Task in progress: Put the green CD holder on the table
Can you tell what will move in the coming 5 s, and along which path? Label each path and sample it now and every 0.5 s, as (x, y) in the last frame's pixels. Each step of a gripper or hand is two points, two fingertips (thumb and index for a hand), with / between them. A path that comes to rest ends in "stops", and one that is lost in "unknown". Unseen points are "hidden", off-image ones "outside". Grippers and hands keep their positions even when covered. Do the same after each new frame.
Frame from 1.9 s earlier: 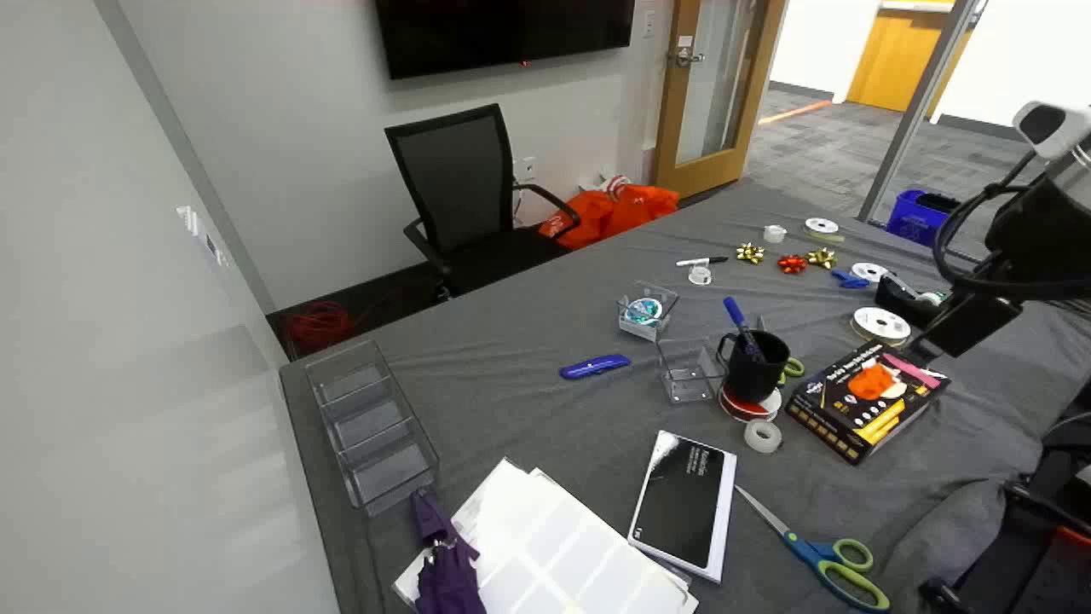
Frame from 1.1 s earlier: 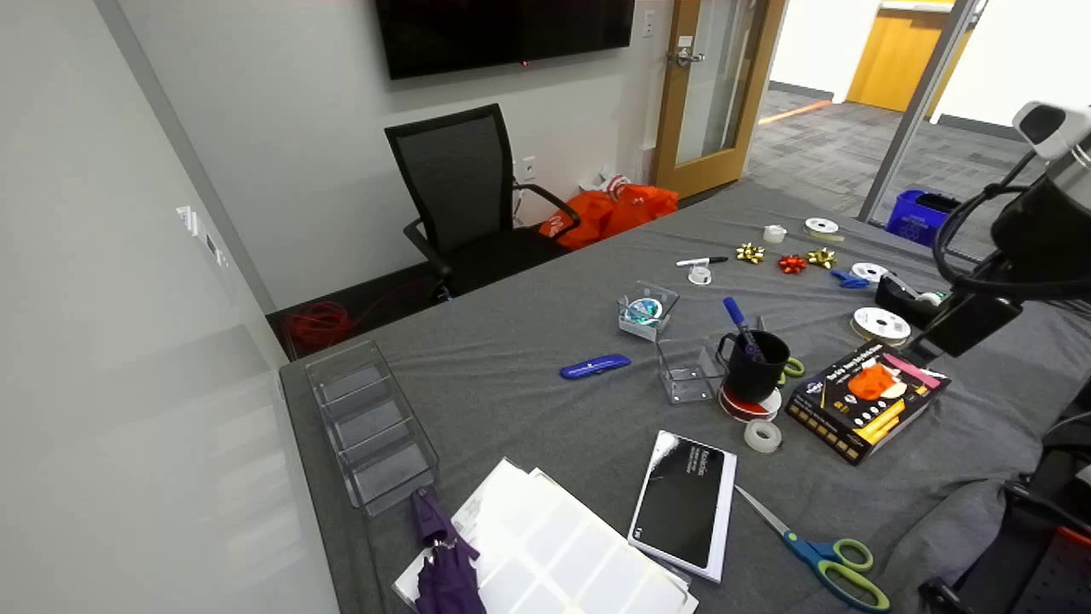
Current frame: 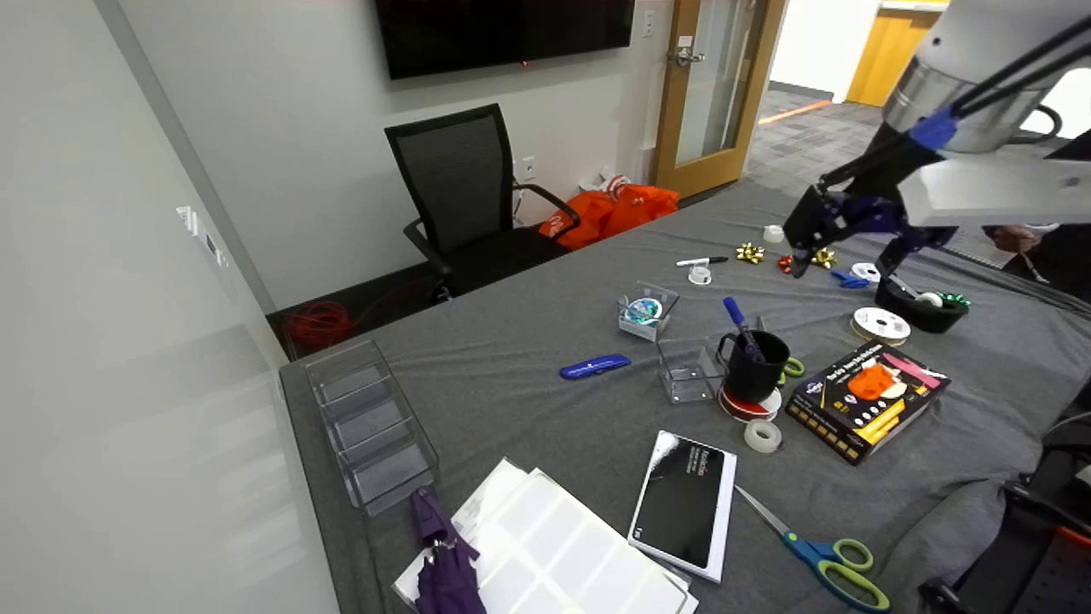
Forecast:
human hand: (1028, 230)/(1038, 241) (993, 218)/(992, 237) (1052, 184)/(1065, 203) (1034, 194)/(1044, 215) (1016, 205)/(1023, 227) (1006, 226)/(1009, 245) (997, 242)/(999, 259) (999, 256)/(1003, 269) (1004, 252)/(1007, 269) (1016, 246)/(1018, 265) (1038, 228)/(1043, 245)
gripper: (879, 266)/(802, 268) (779, 249)/(708, 237) (726, 231)/(664, 216) (721, 229)/(660, 213) (723, 244)/(670, 228) (702, 275)/(656, 260) (688, 293)/(646, 277) (681, 299)/(643, 283) (674, 310)/(643, 298) (662, 306)/(651, 302) (655, 301)/(653, 301)

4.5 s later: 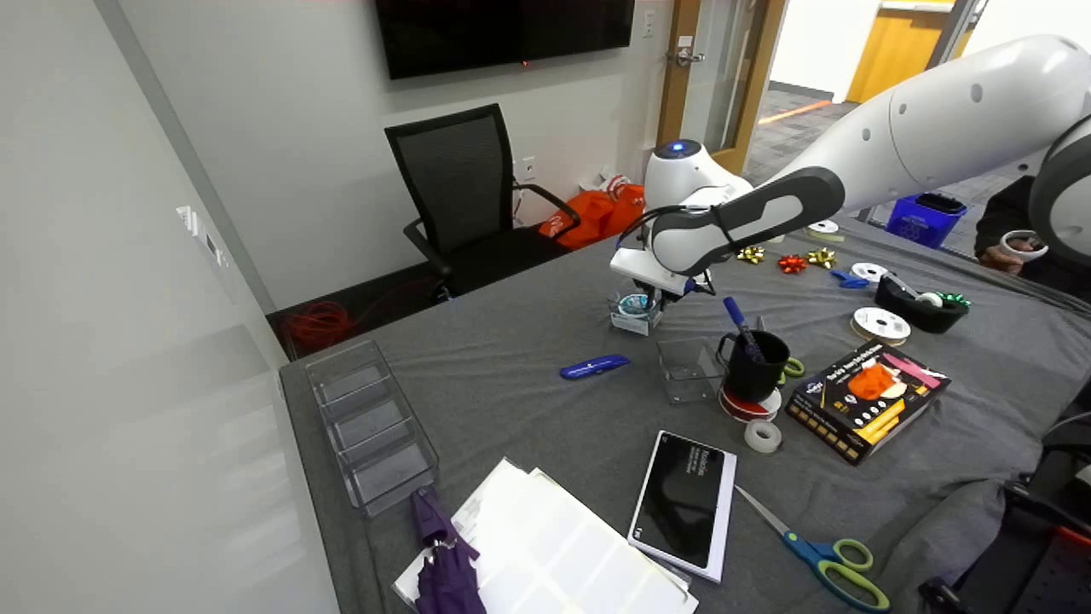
clear plastic container: (638, 307) (646, 291) (655, 274) (667, 259) (731, 251) (736, 252) (779, 273) (833, 290) (844, 288) (852, 284) (851, 281)
teal ribbon spool: (634, 309) (644, 292) (654, 275) (667, 259) (730, 251) (734, 254) (776, 271) (828, 290) (815, 303) (796, 315) (784, 324)
brown ribbon spool: (639, 307) (649, 290) (659, 273) (672, 257) (735, 247) (739, 250) (781, 268) (834, 287) (824, 298) (810, 308) (798, 317)
human hand: (1014, 247)/(1016, 266) (1037, 229)/(1041, 246) (1060, 211)/(1066, 227) (1081, 194)/(1089, 207) (1082, 182)/(1089, 198) (1021, 160)/(1026, 179) (1026, 188)/(1026, 206) (1009, 210)/(1015, 230) stops
gripper: (663, 307)/(651, 302) (655, 302)/(654, 301) (656, 274)/(654, 273) (698, 252)/(696, 252) (759, 237)/(757, 237) (761, 238)/(758, 239) (799, 252)/(797, 253) (846, 265)/(845, 266) (876, 265)/(875, 267) (873, 255)/(872, 257) (854, 253)/(853, 255)

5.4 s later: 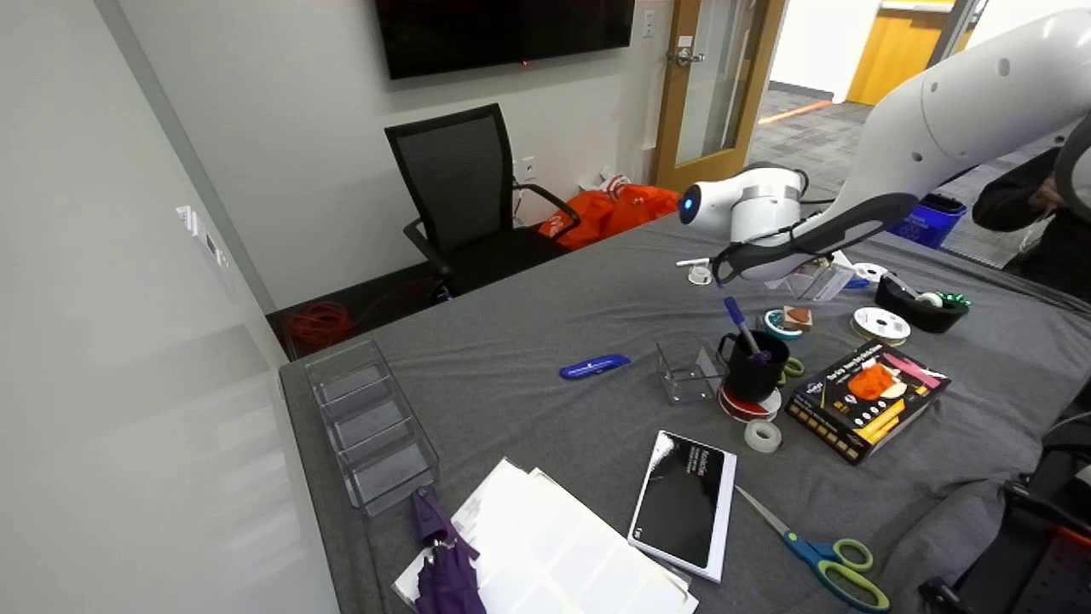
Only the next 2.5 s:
clear plastic container: (820, 276) (798, 260) (757, 281) (723, 291) (723, 301) (724, 310)
human hand: (1060, 181)/(1067, 198) (1067, 174)/(1066, 195) (1059, 184)/(1057, 205) (1052, 200)/(1051, 219) (1064, 183)/(1064, 203) (1078, 164)/(1079, 184)
gripper: (827, 250)/(825, 251) (818, 239)/(816, 240) (779, 265)/(776, 266) (744, 284)/(742, 284) (746, 303)/(744, 303) (760, 300)/(736, 299)

